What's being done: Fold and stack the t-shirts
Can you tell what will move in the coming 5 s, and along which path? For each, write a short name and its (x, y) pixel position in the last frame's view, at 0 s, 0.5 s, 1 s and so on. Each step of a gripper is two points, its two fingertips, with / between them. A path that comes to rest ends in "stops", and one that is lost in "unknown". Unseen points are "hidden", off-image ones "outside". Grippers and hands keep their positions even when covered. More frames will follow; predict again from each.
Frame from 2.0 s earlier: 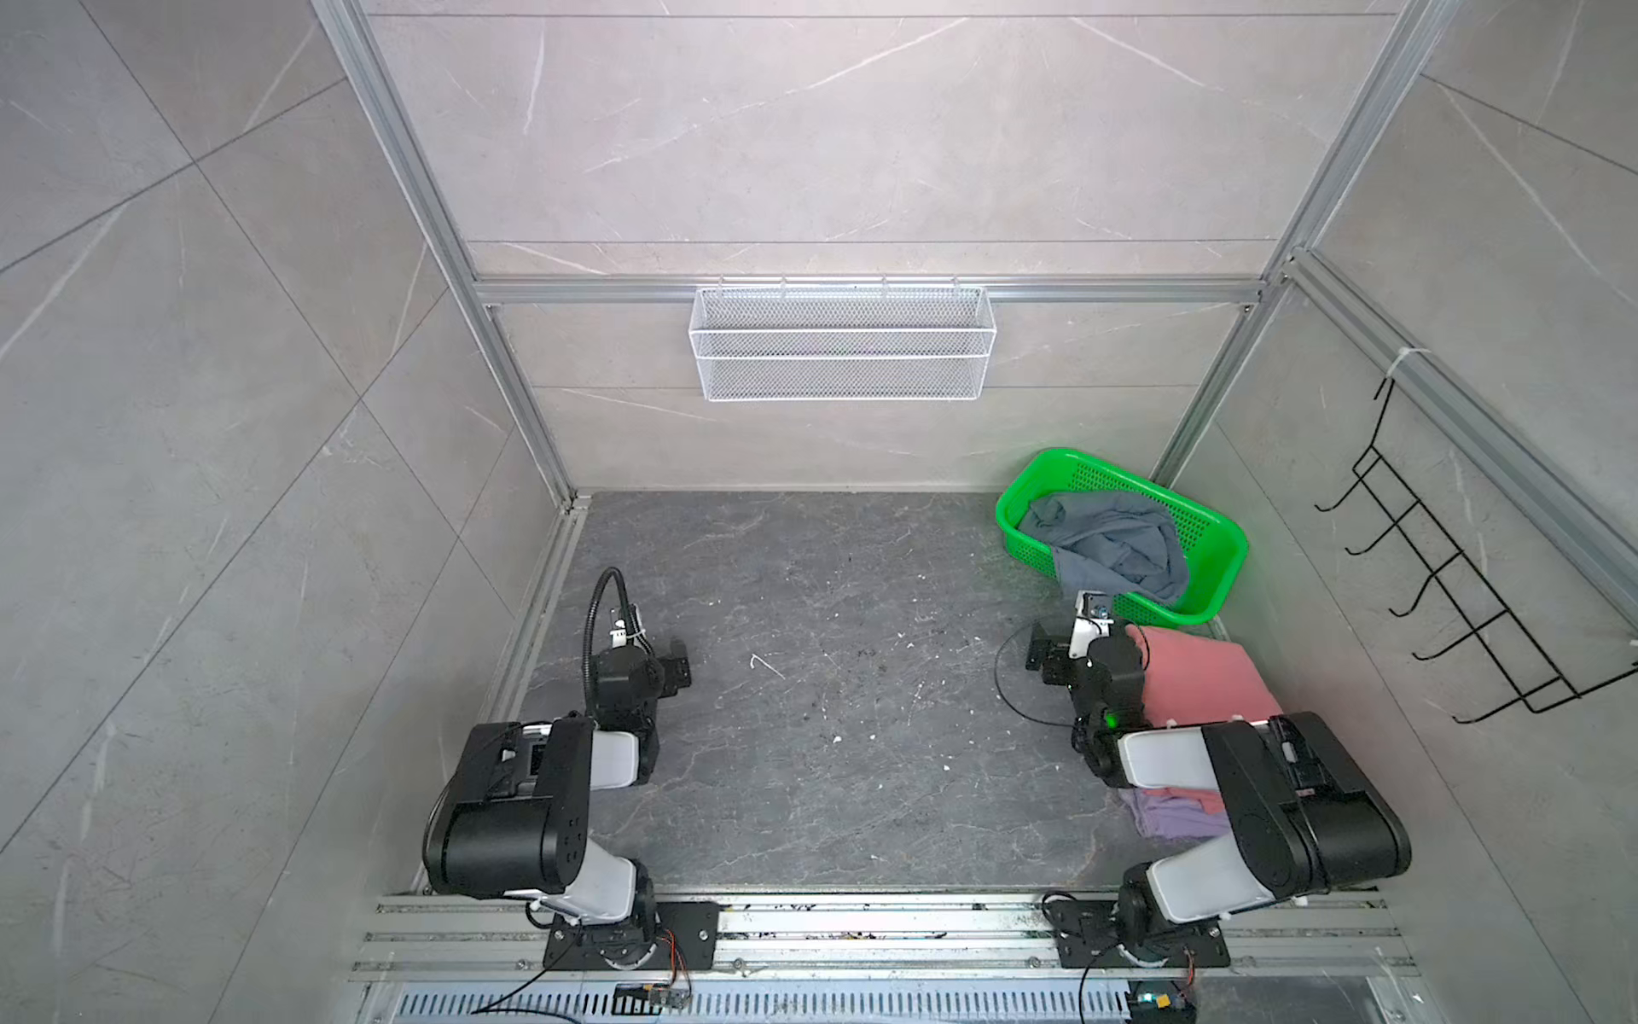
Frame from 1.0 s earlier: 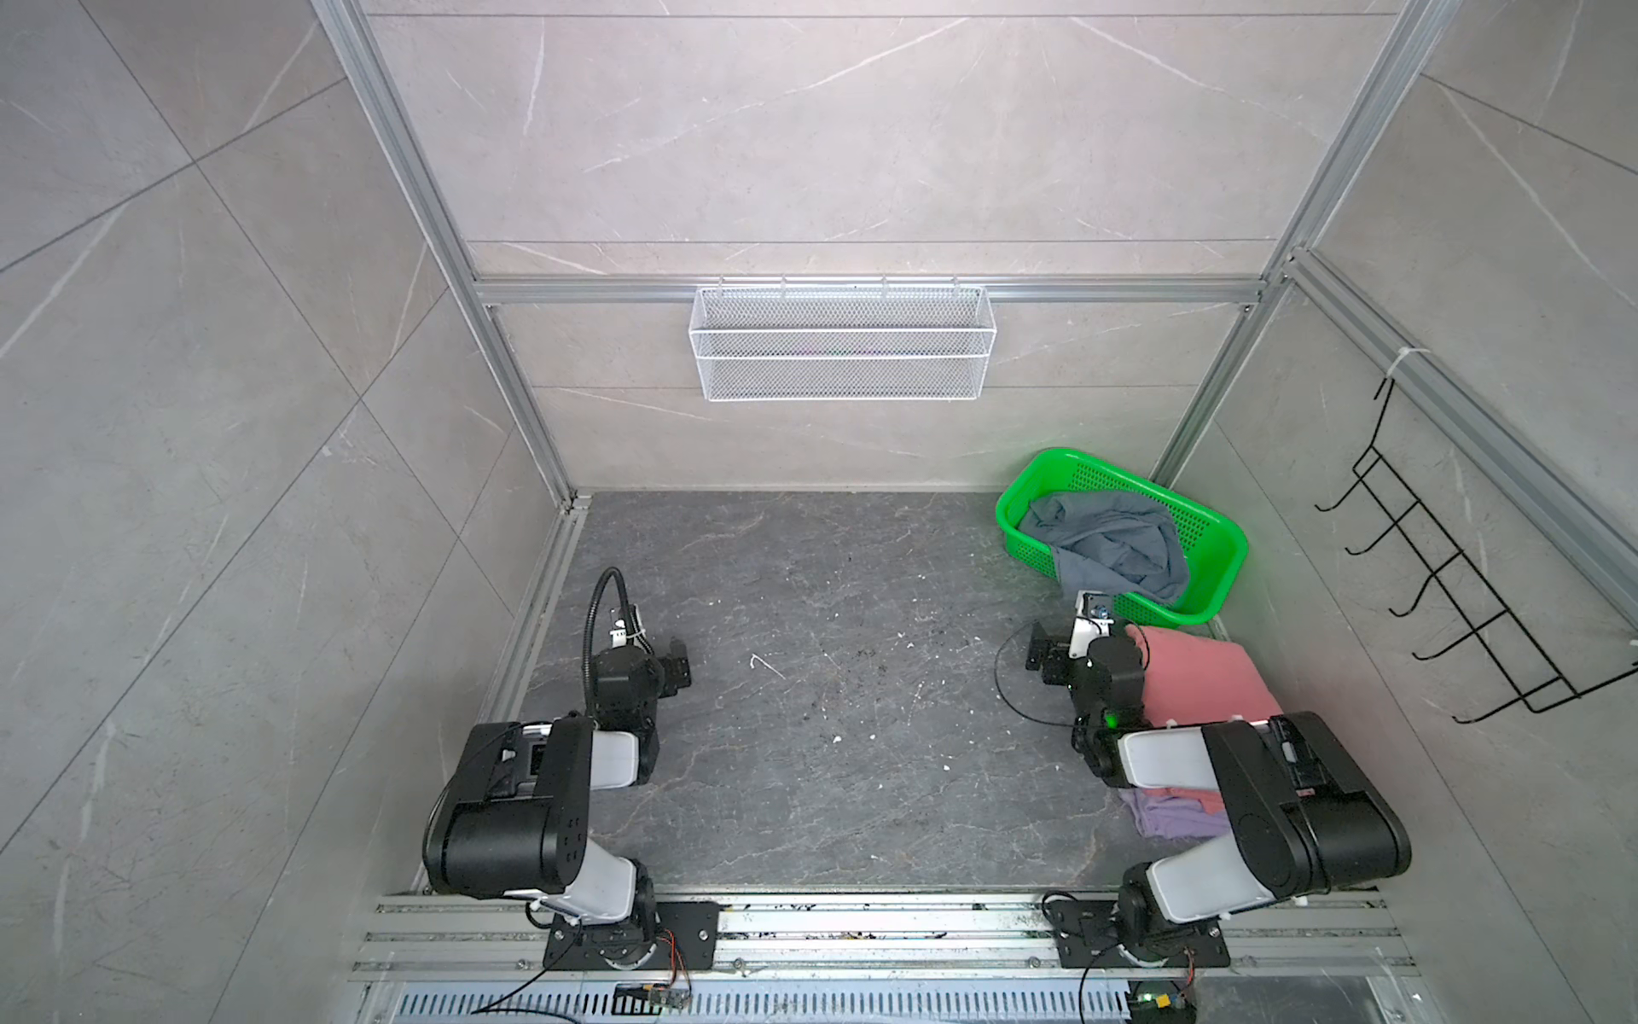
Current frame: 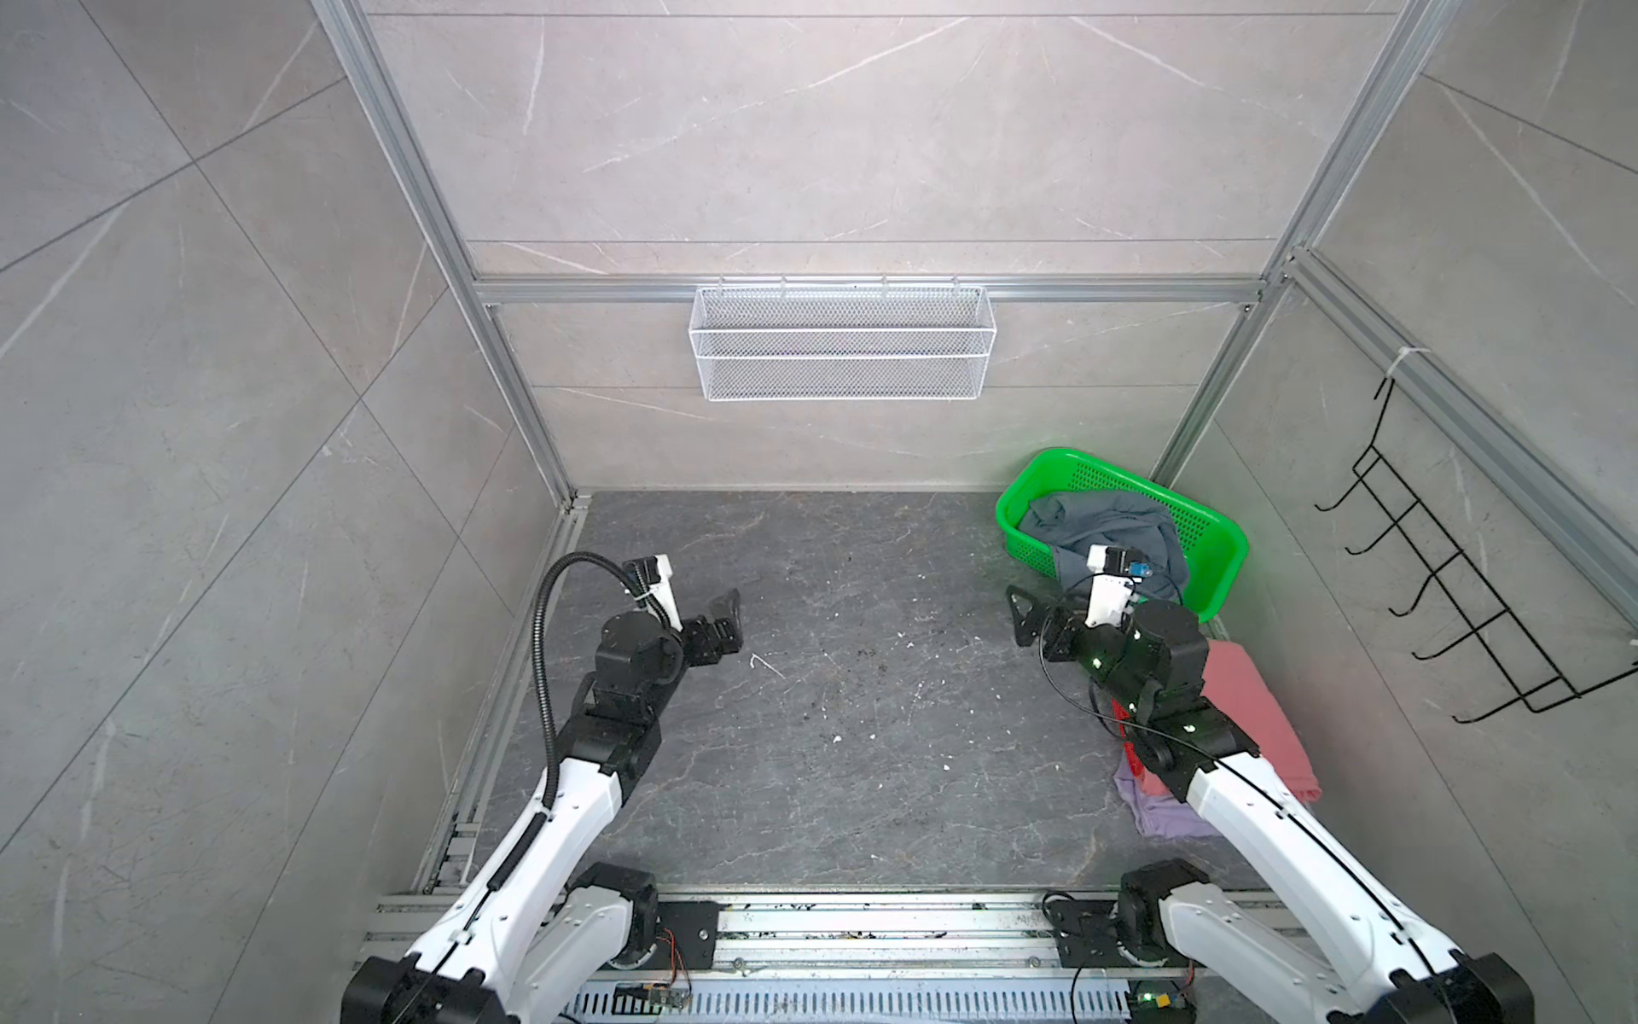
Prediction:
grey-blue t-shirt: (1108, 543) (1108, 543) (1108, 543) (1108, 543) (1108, 543) (1108, 544) (1058, 535) (934, 509) (905, 609) (904, 635) (904, 635)
robot's left gripper: (677, 604)/(738, 594) (790, 705)/(838, 688) (769, 693)/(818, 673) (834, 601)/(893, 605) (905, 589)/(956, 601) (919, 600)/(967, 613) (888, 603)/(939, 620) (774, 628)/(838, 643) (740, 641)/(808, 649) (791, 659)/(843, 669) (815, 650)/(854, 656)
robot's right gripper: (1007, 591)/(1061, 592) (892, 736)/(936, 737) (909, 697)/(959, 717) (1013, 513)/(1076, 535) (1089, 507)/(1144, 532) (1102, 526)/(1114, 533) (1116, 469)/(1119, 471) (988, 417)/(992, 418) (891, 514)/(918, 516) (955, 606)/(991, 609) (949, 653)/(987, 661)

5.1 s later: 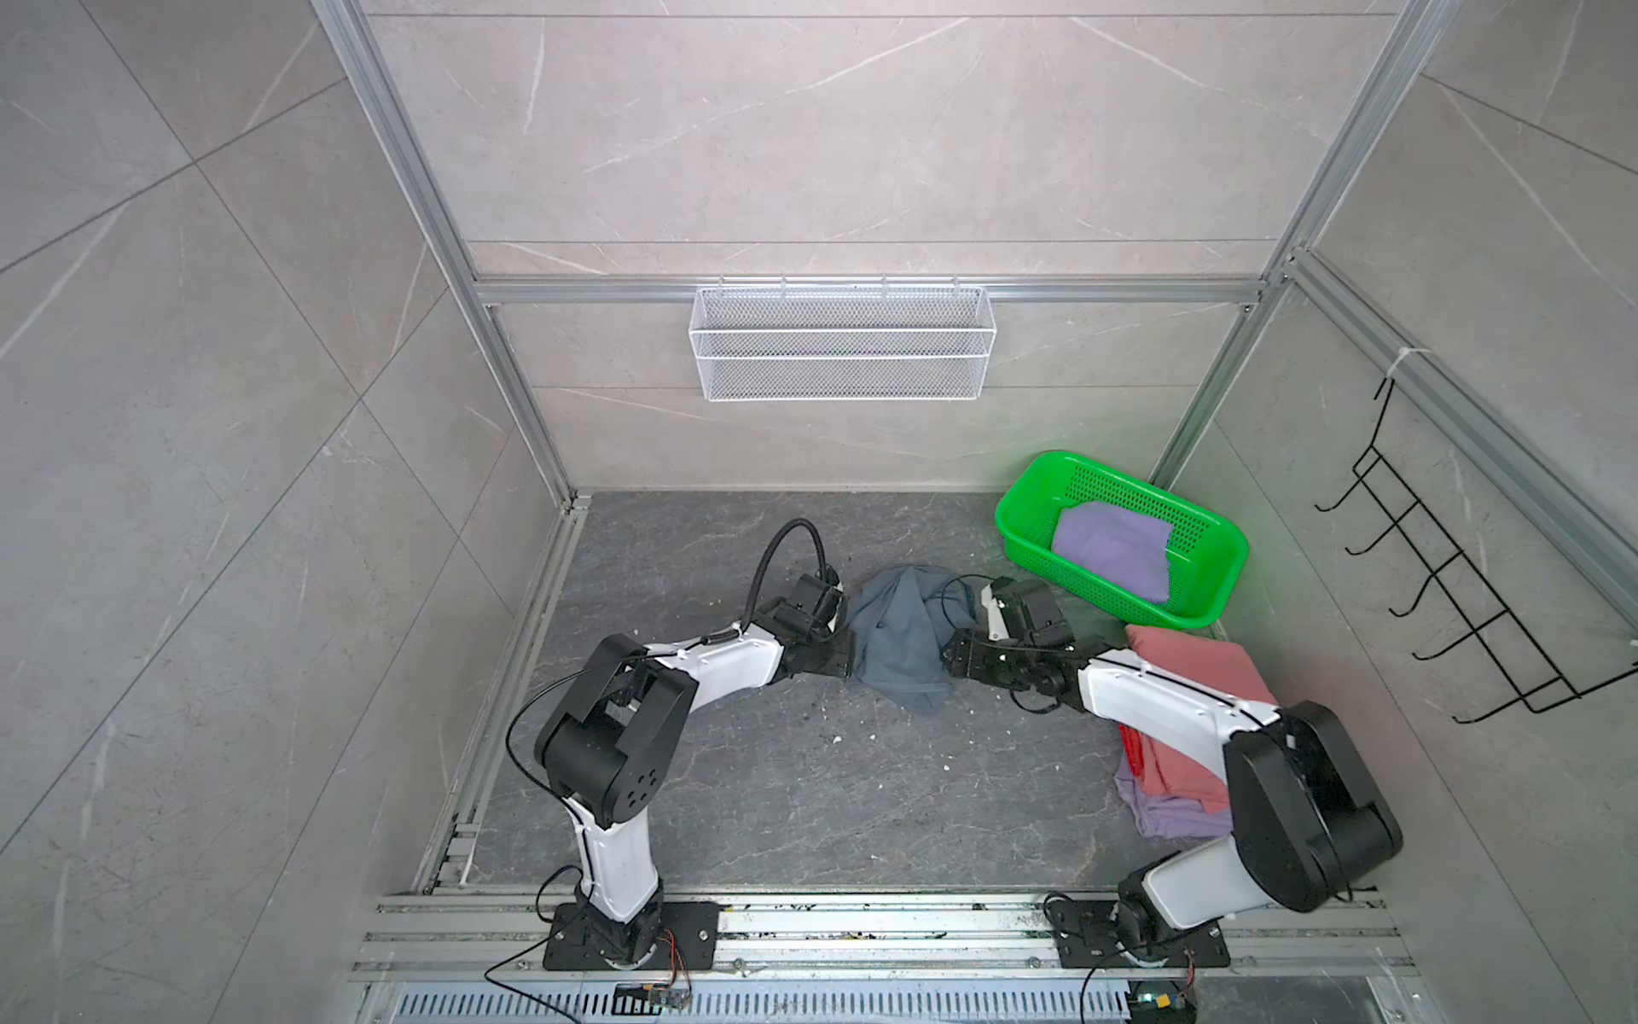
grey-blue t-shirt: (904, 635) (906, 619) (916, 571) (898, 558) (879, 602) (831, 644) (791, 655) (783, 653) (783, 653) (793, 653) (831, 655)
robot's left gripper: (823, 650)/(855, 655) (841, 641)/(843, 642) (776, 523)/(778, 523) (770, 483)/(772, 484) (796, 445)/(798, 445) (728, 467)/(732, 467) (660, 619)/(720, 604) (700, 770)/(752, 744) (739, 742)/(775, 721) (761, 683)/(763, 682) (637, 572)/(639, 572)
robot's right gripper: (941, 655)/(979, 663) (929, 652)/(933, 653) (1027, 519)/(1030, 519) (1001, 551)/(1006, 551) (1030, 566)/(1039, 566) (973, 616)/(996, 616) (924, 643)/(955, 647) (908, 695)/(946, 698) (893, 703)/(932, 702) (925, 669)/(927, 669) (1072, 524)/(1074, 524)

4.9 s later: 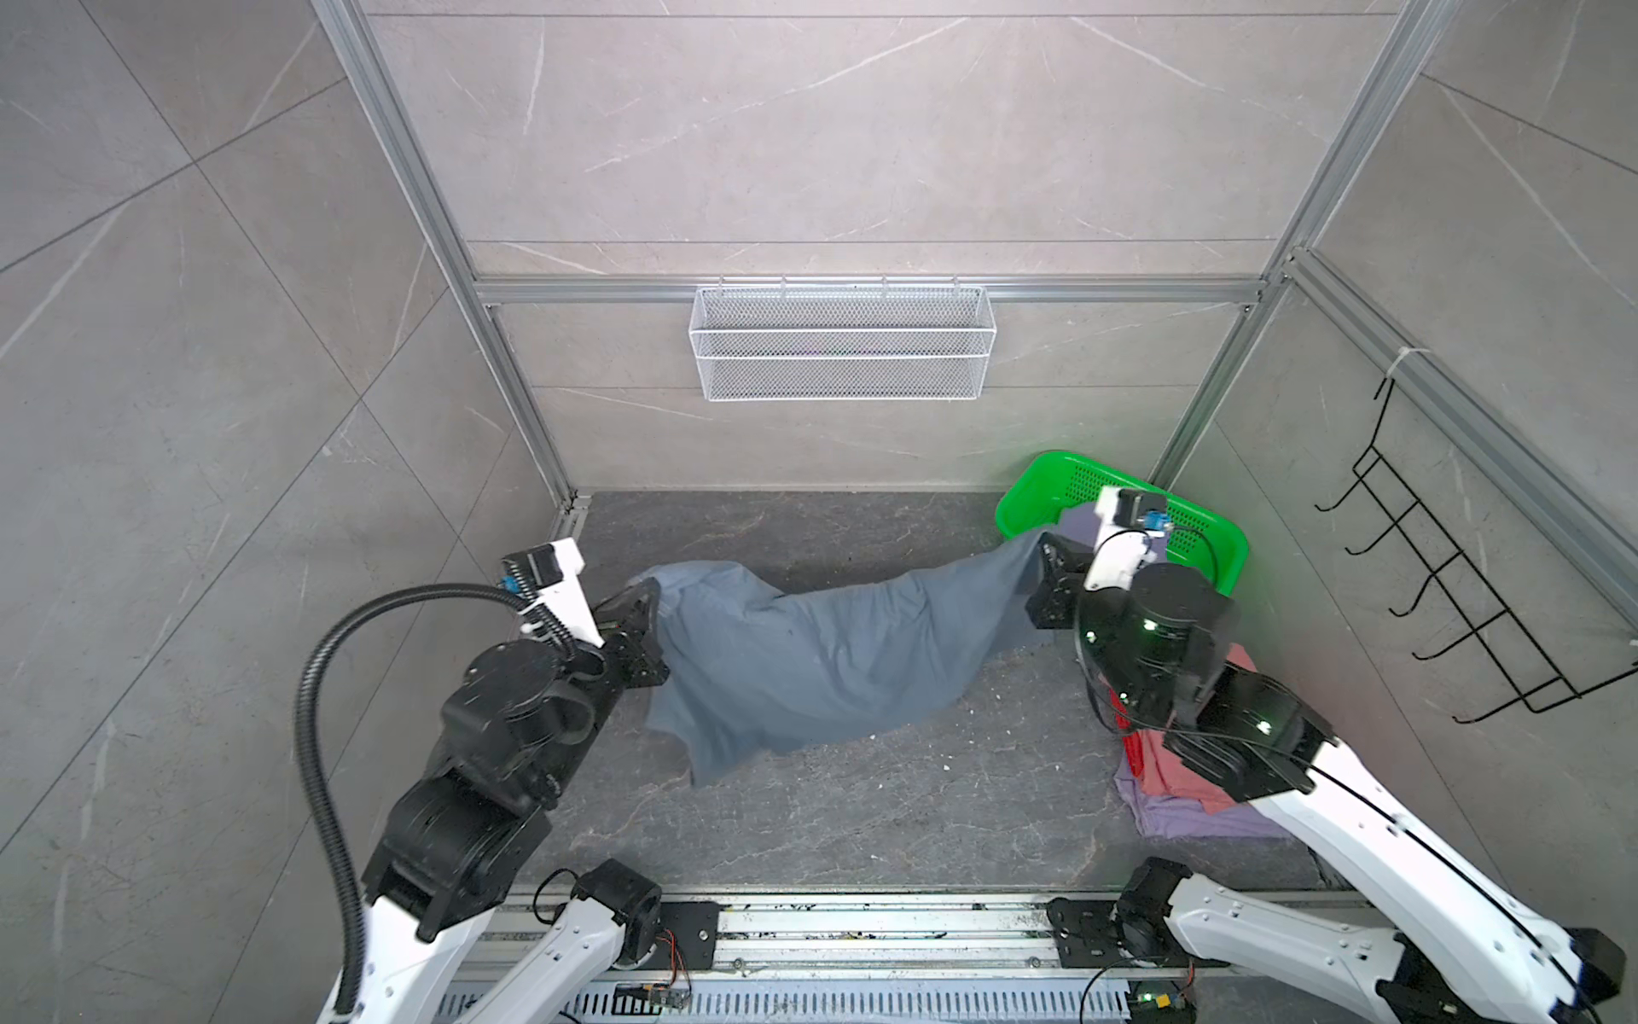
grey-blue t-shirt: (832, 653) (827, 663) (831, 561) (826, 588) (822, 625) stops
robot's left gripper: (655, 581)/(657, 581) (690, 505)/(693, 505) (590, 529)/(615, 524) (591, 670)/(654, 643) (653, 639)/(696, 623) (665, 594)/(691, 581) (665, 583)/(689, 570) (670, 596)/(689, 585) (679, 592)/(680, 591) (679, 574)/(681, 574) (676, 569)/(677, 569)
robot's right gripper: (1043, 536)/(1046, 537) (1024, 480)/(1027, 480) (1092, 500)/(1110, 500) (1038, 617)/(1090, 622) (988, 608)/(1040, 614) (1006, 586)/(1056, 599) (1013, 582)/(1063, 596) (1019, 584)/(1070, 598) (1024, 590)/(1074, 605) (1025, 623)/(1073, 642) (1001, 618)/(1040, 634)

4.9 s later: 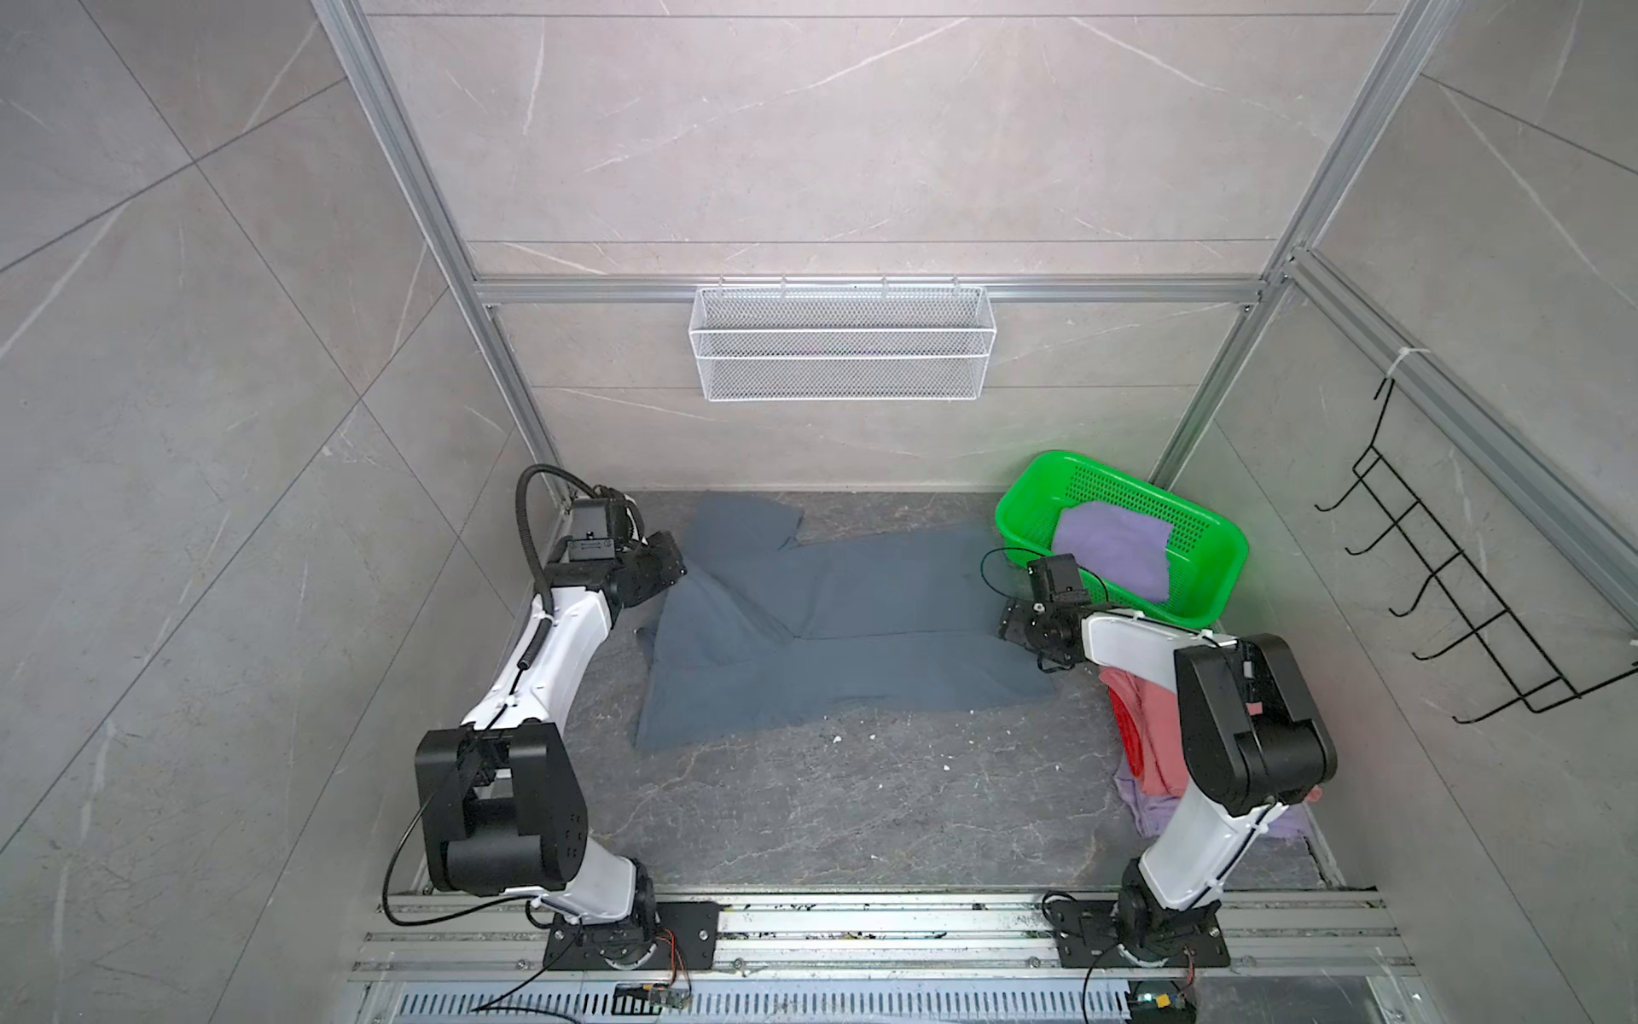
grey-blue t-shirt: (824, 625) (824, 625) (824, 624) (822, 624) (813, 632) (820, 593) (816, 550) (815, 567) (825, 611) (835, 656) (839, 677)
robot's left gripper: (675, 563)/(676, 562) (670, 561)/(671, 560) (669, 562)/(670, 562) (642, 563)/(643, 563) (575, 614)/(577, 613) (641, 525)/(643, 524) (479, 366)/(482, 365) (594, 699)/(595, 698) (612, 748)/(614, 747) (612, 737)/(613, 736) (612, 738)/(633, 721)
robot's right gripper: (1004, 623)/(1045, 639) (1003, 617)/(1030, 628) (1017, 622)/(1022, 625) (1042, 593)/(1044, 594) (1101, 600)/(1104, 601) (1000, 534)/(1001, 535) (1144, 396)/(1146, 396) (1051, 672)/(1053, 673) (1042, 711)/(1044, 711) (1054, 720)/(1056, 721) (1047, 731)/(1066, 738)

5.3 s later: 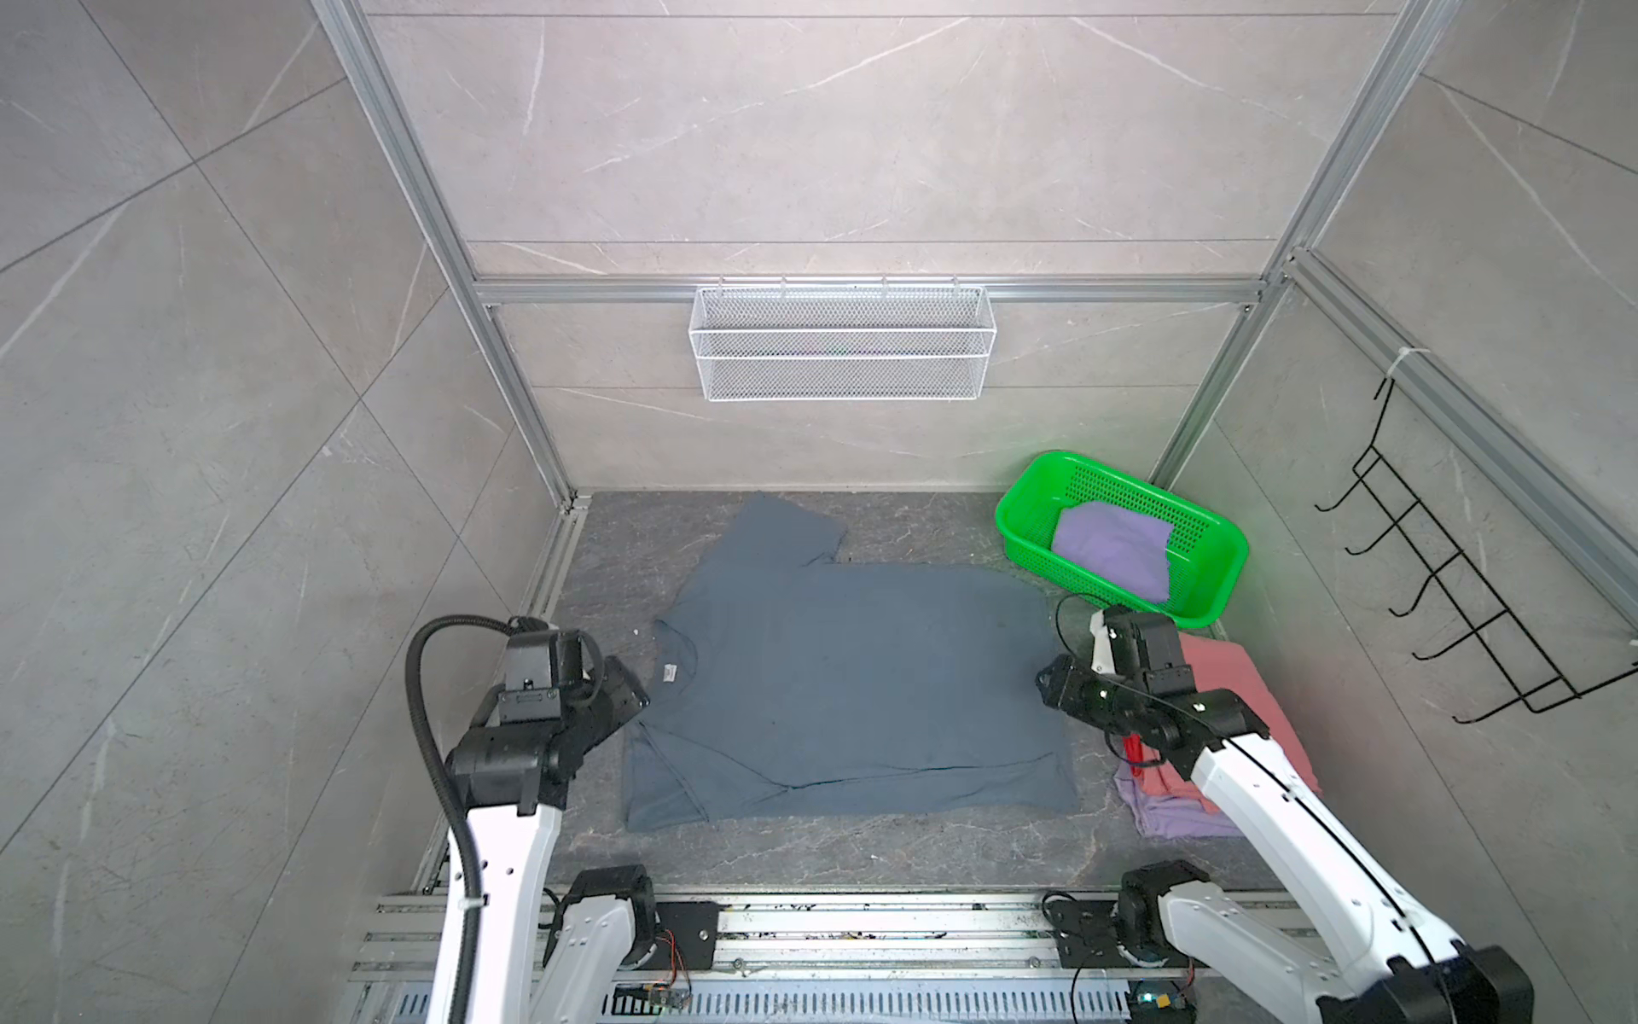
grey-blue t-shirt: (839, 681) (838, 680) (837, 678) (817, 633) (809, 614) (809, 614) (809, 614) (809, 614) (809, 614) (809, 614) (804, 634)
robot's left gripper: (602, 707)/(638, 677) (696, 663)/(725, 638) (708, 663)/(734, 638) (682, 613)/(702, 587) (613, 574)/(641, 551) (605, 662)/(628, 637) (625, 678)/(638, 662) (628, 667)/(628, 665) (629, 662)/(630, 661) (629, 668)/(630, 667) (639, 773)/(651, 753)
robot's right gripper: (1036, 677)/(1070, 691) (973, 651)/(1001, 664) (951, 623)/(976, 636) (911, 561)/(934, 573) (935, 548)/(966, 559) (982, 612)/(1017, 626) (989, 613)/(1023, 628) (986, 643)/(1019, 659) (983, 649)/(1009, 659) (1001, 650)/(1004, 651) (1029, 688)/(1034, 689)

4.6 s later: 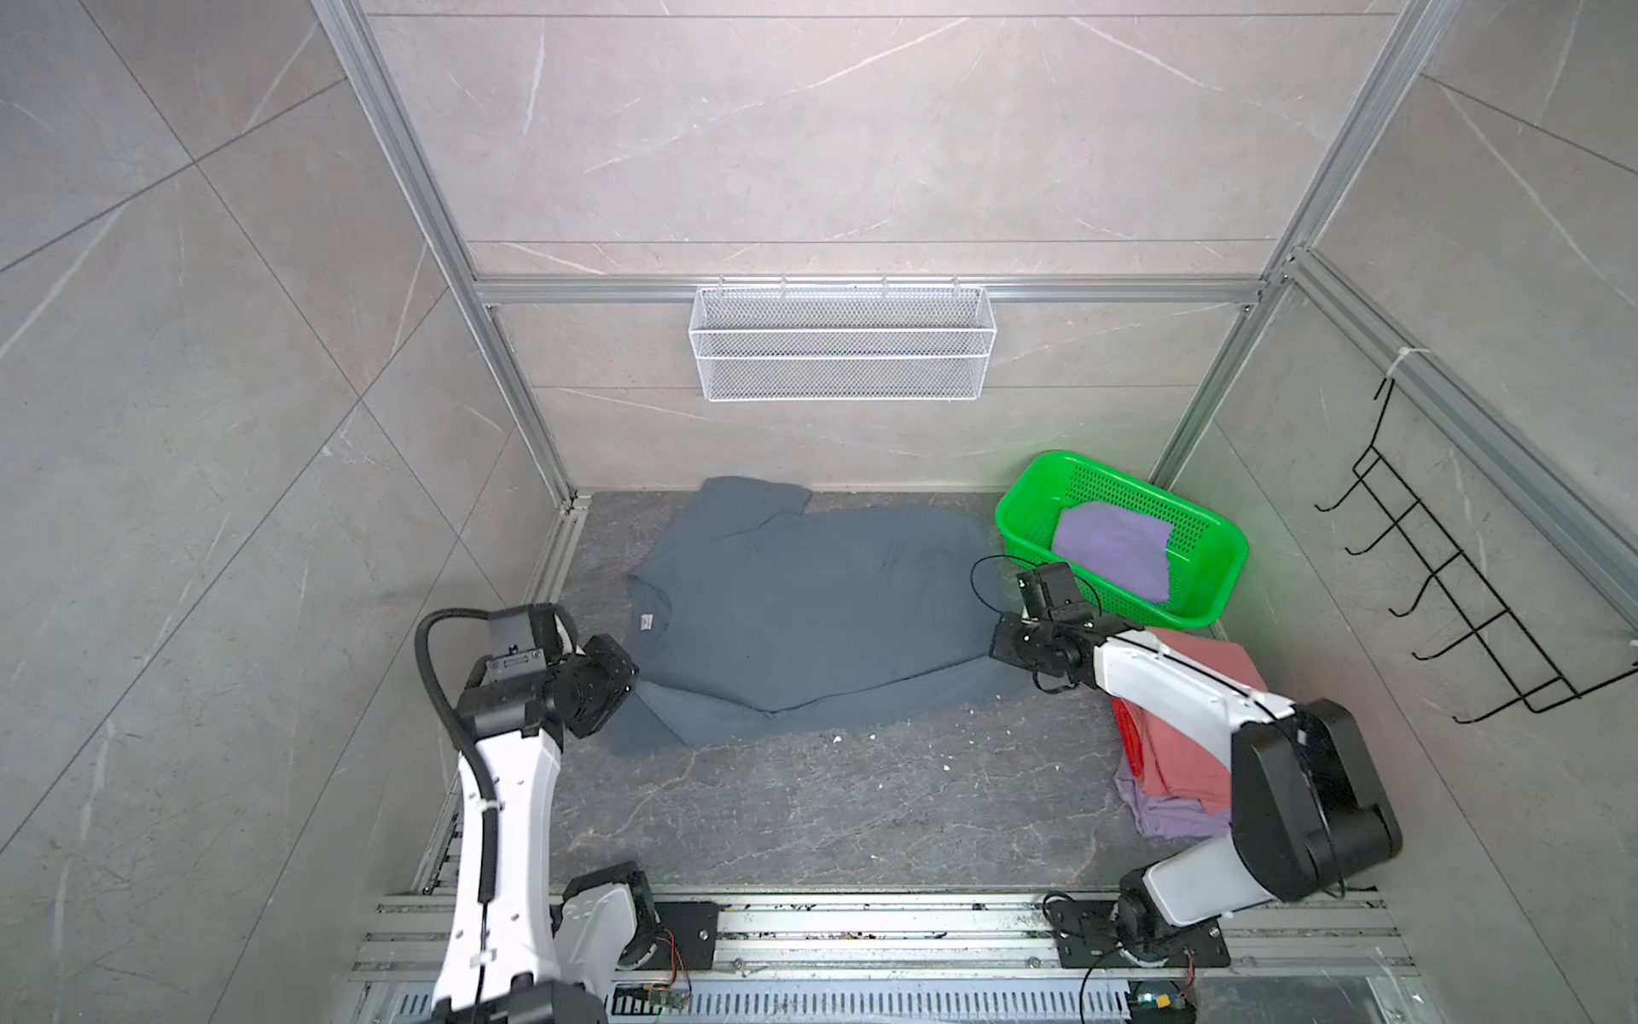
grey-blue t-shirt: (809, 614) (803, 639) (799, 658) (799, 658) (799, 658) (799, 658) (797, 669) (802, 706) stops
robot's left gripper: (634, 675)/(635, 673) (631, 801)/(654, 763) (633, 786)/(656, 747) (652, 694)/(681, 657) (676, 554)/(707, 526) (681, 544)/(712, 516) (668, 573)/(699, 543) (650, 659)/(683, 625) (626, 594)/(663, 567) (676, 555)/(714, 541) (689, 561)/(721, 551)
robot's right gripper: (1005, 643)/(1008, 644) (1030, 703)/(1040, 705) (1022, 699)/(1041, 705) (971, 616)/(1011, 629) (924, 505)/(970, 522) (894, 509)/(939, 523) (900, 548)/(944, 563) (929, 627)/(974, 644) (950, 577)/(1000, 592) (979, 575)/(1030, 594) (992, 582)/(1042, 603)

